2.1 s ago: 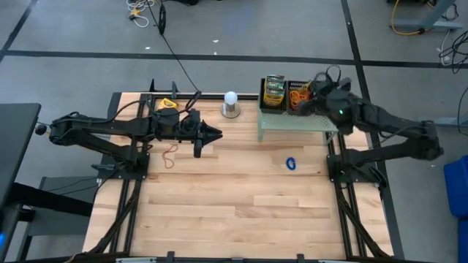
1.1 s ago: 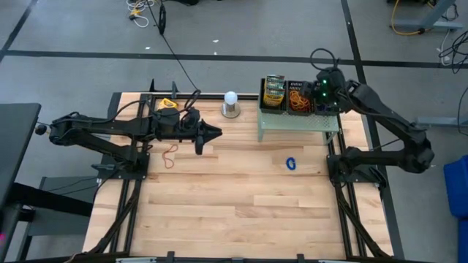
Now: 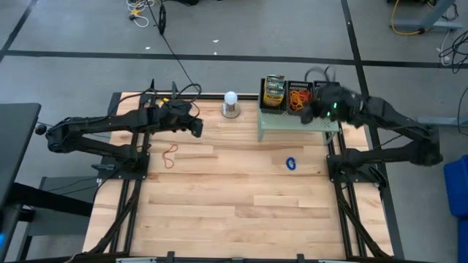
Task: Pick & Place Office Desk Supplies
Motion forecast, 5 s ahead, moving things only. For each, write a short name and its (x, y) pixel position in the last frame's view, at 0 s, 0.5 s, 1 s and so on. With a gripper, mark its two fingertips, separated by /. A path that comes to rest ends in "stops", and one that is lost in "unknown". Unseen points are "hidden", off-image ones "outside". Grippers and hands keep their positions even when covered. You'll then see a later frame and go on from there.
yellow battery pack: (167, 109) (167, 109) (166, 110) (167, 111) (170, 112) (174, 114) (175, 116) (178, 120) (181, 125) (183, 131) (187, 136)
robot's left gripper: (203, 120)/(204, 120) (171, 112)/(175, 114) (169, 102)/(177, 105) (174, 105)/(178, 107) (184, 112)/(184, 112) (198, 128)/(198, 128) (179, 113)/(185, 116) (175, 103)/(184, 110) (178, 116)/(186, 121) (179, 125)/(184, 132) (169, 126)/(172, 130)
robot's right gripper: (303, 102)/(306, 101) (282, 128)/(282, 128) stops

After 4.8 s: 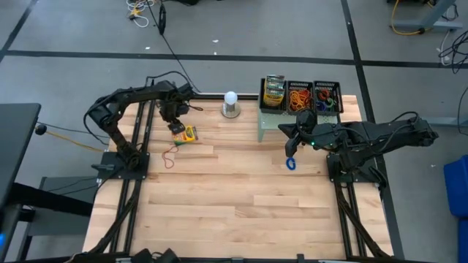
yellow battery pack: (185, 135) (191, 138) (194, 141) (194, 141) (194, 141) (194, 144) (203, 148) (224, 153) (238, 156) stops
robot's left gripper: (169, 123)/(173, 130) (178, 139)/(178, 139) (193, 144)/(194, 145) (195, 128)/(196, 135) (197, 128)/(196, 135) (195, 134)/(195, 136) (197, 138)/(197, 138) (221, 146)/(221, 146) (233, 148)/(233, 148) (234, 154)/(234, 155) (235, 157)/(235, 162)
robot's right gripper: (279, 126)/(279, 126) (279, 127)/(279, 127) (278, 128)/(278, 127) (277, 127)/(278, 127) (277, 128)/(277, 128) (277, 128)/(277, 128) (277, 131)/(277, 131) (277, 158)/(277, 158) (273, 167)/(273, 167) stops

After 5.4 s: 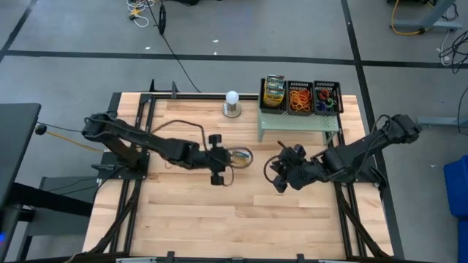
yellow battery pack: (239, 156) hidden hidden hidden hidden (255, 125) (265, 112) (272, 101) stops
robot's left gripper: (232, 155)/(233, 160) (220, 158)/(221, 158) (206, 150)/(206, 150) stops
robot's right gripper: (271, 167)/(273, 164) (261, 159)/(265, 154) (243, 155)/(250, 145) (239, 158)/(244, 148) (239, 158)/(241, 153) (257, 128)/(258, 123) (272, 99)/(273, 94) (275, 98)/(275, 93) (274, 99)/(274, 92) (274, 100)/(275, 90) (264, 138)/(264, 137)

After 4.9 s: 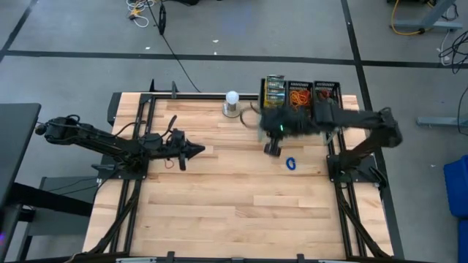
blue hair tie: (291, 164) hidden hidden hidden hidden hidden hidden hidden hidden hidden (331, 100)
robot's left gripper: (205, 148)/(205, 148) (205, 149)/(205, 149) (206, 148)/(206, 148) (207, 149)/(207, 149) (208, 150)/(208, 150) (207, 145)/(207, 146) (207, 145)/(207, 146) (207, 143)/(207, 143) (204, 153)/(204, 153) (172, 155)/(175, 156) (166, 152)/(172, 154)
robot's right gripper: (263, 128)/(263, 127) (286, 156)/(286, 156) (291, 167)/(295, 166) (292, 165)/(296, 165) (292, 163)/(293, 163) (312, 120)/(313, 119) (334, 97)/(335, 97) (331, 100)/(340, 99) (316, 104)/(317, 103) (290, 120)/(291, 120) (288, 121)/(288, 120)

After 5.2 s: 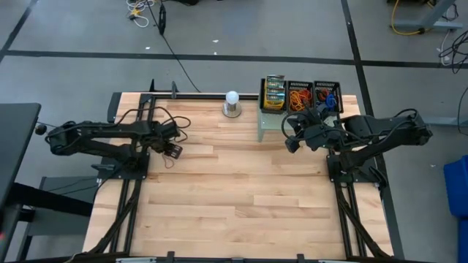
red rubber band: (170, 157) hidden hidden hidden (241, 153) (249, 152) (248, 152) (254, 146) (274, 129) (300, 107) (308, 99)
robot's left gripper: (166, 150)/(170, 152) (169, 151)/(169, 151) (201, 149)/(201, 149) (223, 144)/(223, 144) (242, 147)/(242, 147) (248, 148)/(248, 148) (248, 147)/(248, 147) (238, 143)/(238, 147) (231, 144)/(231, 146) (221, 141)/(221, 141) (216, 133)/(216, 133)
robot's right gripper: (287, 121)/(288, 120) (288, 120)/(288, 120) (287, 127)/(287, 127) (268, 159)/(268, 159) (248, 160)/(252, 154) (245, 152)/(248, 145) (244, 149)/(244, 148) (250, 146)/(250, 146) (272, 135)/(272, 135) (297, 108)/(297, 108) (304, 90)/(305, 90)

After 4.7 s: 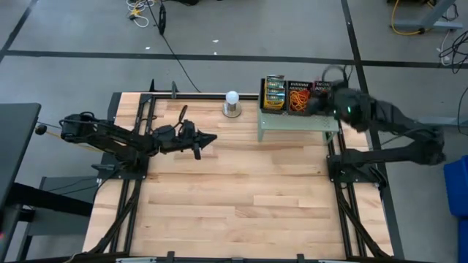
red rubber band: (310, 99) (307, 99) (303, 99) stops
robot's left gripper: (217, 137)/(217, 137) (216, 133)/(216, 133) (201, 130)/(201, 130) (193, 133)/(193, 133) (186, 136)/(186, 136) stops
robot's right gripper: (309, 93)/(310, 93) (302, 92)/(302, 92) (300, 92)/(307, 90) (302, 102)/(302, 101) (301, 124)/(301, 124) (310, 130)/(310, 130) (303, 128)/(303, 128) (298, 129)/(298, 129) stops

